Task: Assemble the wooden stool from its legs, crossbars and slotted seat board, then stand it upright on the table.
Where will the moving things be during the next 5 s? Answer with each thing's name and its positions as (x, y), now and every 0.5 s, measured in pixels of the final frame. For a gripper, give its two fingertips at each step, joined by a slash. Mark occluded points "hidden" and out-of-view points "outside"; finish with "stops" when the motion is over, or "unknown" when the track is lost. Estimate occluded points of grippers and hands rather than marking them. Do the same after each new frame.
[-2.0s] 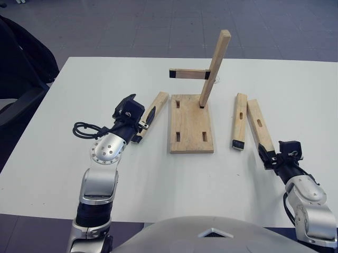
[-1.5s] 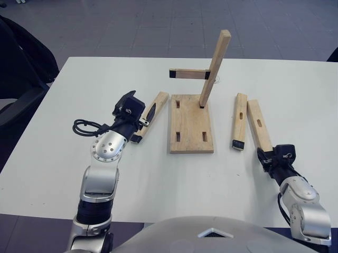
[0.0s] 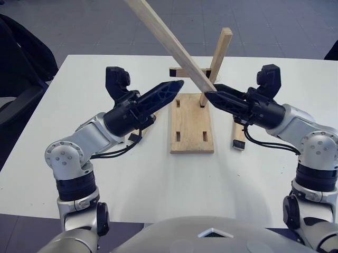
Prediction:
slotted wooden seat board: (191, 123) (191, 123) (191, 123) (191, 123) (191, 123) (191, 123) (194, 126) (198, 129) (201, 132) (204, 134) (207, 136)
wooden stool leg: (215, 66) (215, 66) (215, 66) (215, 66) (215, 66) (215, 66) (216, 68) (216, 70) (217, 72) (217, 74) (218, 75)
wooden crossbar with black ends: (190, 73) (190, 73) (190, 73) (190, 73) (190, 73) (190, 73) (191, 76) (192, 80) (193, 83) (194, 85) (195, 88)
wooden stool leg: (172, 45) (162, 53) (153, 61) (144, 69) (132, 65) (120, 61) (129, 70) (138, 80) (145, 86) (151, 91) (158, 96)
left gripper: (176, 83)/(184, 81) (175, 82)/(183, 80) (174, 80)/(182, 79) (173, 79)/(181, 79) (162, 76)/(170, 78) (152, 73)/(160, 77) (156, 82)/(164, 87) (160, 90)/(168, 98) (164, 95)/(172, 103) (169, 98)/(176, 106) (174, 100)/(181, 108)
right gripper: (204, 94)/(213, 85) (201, 101)/(208, 91) (197, 108)/(204, 97) (193, 115)/(200, 103) (198, 125)/(203, 109) (202, 135)/(207, 115) (209, 139)/(207, 122) (216, 143)/(207, 129) (221, 145)/(209, 133) (225, 146)/(213, 135) (229, 147)/(216, 137)

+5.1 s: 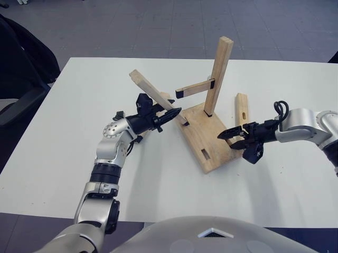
wooden stool leg: (218, 75) (216, 76) (212, 76) (210, 77) (210, 77) (218, 78) (221, 79) (220, 77) stops
wooden crossbar with black ends: (195, 89) (193, 89) (190, 91) (188, 93) (188, 93) (194, 93) (197, 94) (196, 92) stops
wooden stool leg: (159, 97) (162, 94) (164, 95) (161, 97) (162, 96) (169, 95) (171, 95) stops
left gripper: (175, 101)/(182, 109) (177, 100)/(183, 109) (177, 102)/(184, 112) (175, 103)/(182, 112) (175, 102)/(182, 112) (180, 102)/(187, 112) stops
right gripper: (230, 147)/(217, 138) (229, 147)/(217, 137) (228, 146)/(216, 135) (228, 146)/(216, 135) (228, 146)/(217, 134) (228, 146)/(218, 132) (216, 140)/(211, 120) (196, 95)/(197, 77) (182, 66)/(184, 60) (175, 55)/(176, 51) (179, 68)/(180, 65)

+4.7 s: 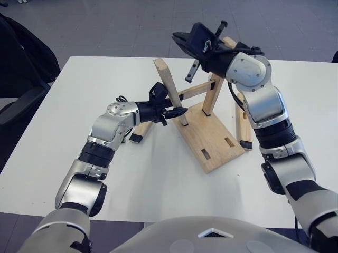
slotted wooden seat board: (208, 136) (209, 135) (209, 135) (209, 135) (209, 135) (208, 138) (208, 145) (204, 142) (204, 142) (198, 141) (192, 140)
wooden stool leg: (219, 75) (220, 75) (220, 75) (221, 75) (221, 75) (222, 77) (224, 85) (224, 82) (224, 82) (227, 85) (229, 87)
wooden crossbar with black ends: (196, 91) (196, 91) (196, 91) (197, 92) (197, 91) (197, 93) (199, 100) (198, 96) (198, 96) (199, 95) (201, 93)
wooden stool leg: (171, 91) (173, 93) (173, 93) (173, 93) (173, 92) (171, 93) (173, 99) (171, 94) (171, 94) (173, 88) (175, 82)
left gripper: (181, 100)/(188, 109) (182, 101)/(189, 111) (182, 101)/(189, 111) (183, 101)/(189, 110) (182, 101)/(189, 110) (181, 103)/(188, 113) (182, 109)/(189, 119) (160, 91)/(173, 100) (157, 123)/(172, 135) (144, 113)/(161, 124) (130, 103)/(150, 113)
right gripper: (172, 37)/(173, 34) (183, 88)/(185, 85) (182, 88)/(184, 85) (207, 18)/(210, 17) (251, 48)/(254, 46) (222, 82)/(223, 79) (224, 101)/(224, 98) (222, 121)/(223, 119) (227, 134)/(227, 132) (233, 117)/(234, 115) (239, 100)/(241, 97)

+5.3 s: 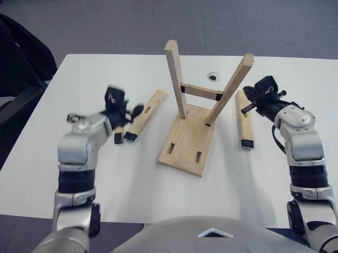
slotted wooden seat board: (189, 139) (193, 139) (197, 139) stops
wooden stool leg: (145, 115) (153, 115) (161, 115) (164, 115) stops
wooden crossbar with black ends: (119, 127) (119, 127) (119, 127) (119, 127) (119, 127) hidden (119, 127) (119, 127) (124, 127) (134, 104) (164, 106)
left gripper: (123, 96)/(143, 106) (138, 112)/(155, 121) (153, 129)/(167, 137) (159, 135)/(171, 143) (159, 135)/(171, 143) (137, 113)/(155, 119) (105, 124)/(125, 126) (105, 137)/(125, 137) (117, 137)/(126, 138) (122, 119)/(132, 124) (151, 120)/(160, 126)
right gripper: (243, 89)/(246, 87) outside outside outside (250, 14)/(254, 13) (270, 52)/(277, 51) (249, 118)/(257, 115) (245, 120)/(252, 117) (241, 119)/(251, 115) (201, 112)/(209, 110) (180, 95)/(187, 95)

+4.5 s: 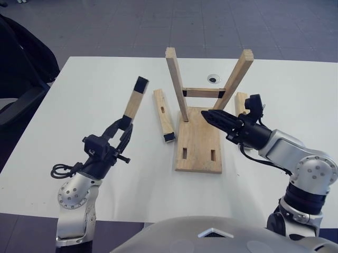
wooden stool leg: (244, 121) (244, 121) (244, 121) (244, 121) (244, 121) (244, 121) (243, 121) (243, 120) (242, 120) (242, 118) (249, 131)
wooden crossbar with black ends: (134, 104) (164, 106) (168, 106) (175, 105) (209, 104) (243, 103) (257, 101) (258, 98) (258, 95) (252, 98) (257, 112)
left gripper: (122, 119)/(132, 124) (151, 120)/(160, 126) (155, 119)/(163, 126) (155, 119)/(163, 126) (151, 125)/(162, 134) (147, 131)/(160, 141) stops
right gripper: (201, 112)/(209, 110) (180, 95)/(187, 95) (169, 83)/(179, 79) (176, 84)/(186, 79) (210, 85)/(220, 81) (244, 87)/(254, 83) (260, 85)/(270, 81) (264, 80)/(274, 76) (265, 77)/(275, 74) (256, 82)/(264, 77) (259, 96)/(267, 92)

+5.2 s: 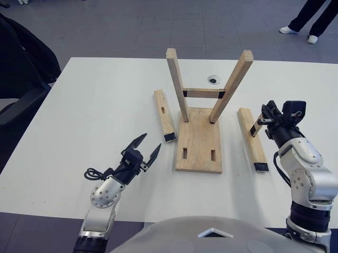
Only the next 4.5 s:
wooden stool leg: (253, 140) (253, 141) (253, 141) (253, 141) (253, 141) (253, 141) (253, 140) (253, 140) (253, 140) (266, 118)
wooden crossbar with black ends: (261, 120) (262, 122) (264, 121) (265, 121) (265, 121) (264, 120) (263, 120) (263, 120) (262, 120) (279, 97)
right gripper: (263, 105)/(271, 101) (264, 108)/(273, 104) (273, 73)/(291, 73) (281, 41)/(307, 45) (286, 27)/(313, 32) (286, 49)/(313, 52) (285, 80)/(311, 81) (259, 139)/(284, 137) (250, 152)/(271, 151) (261, 134)/(279, 134)

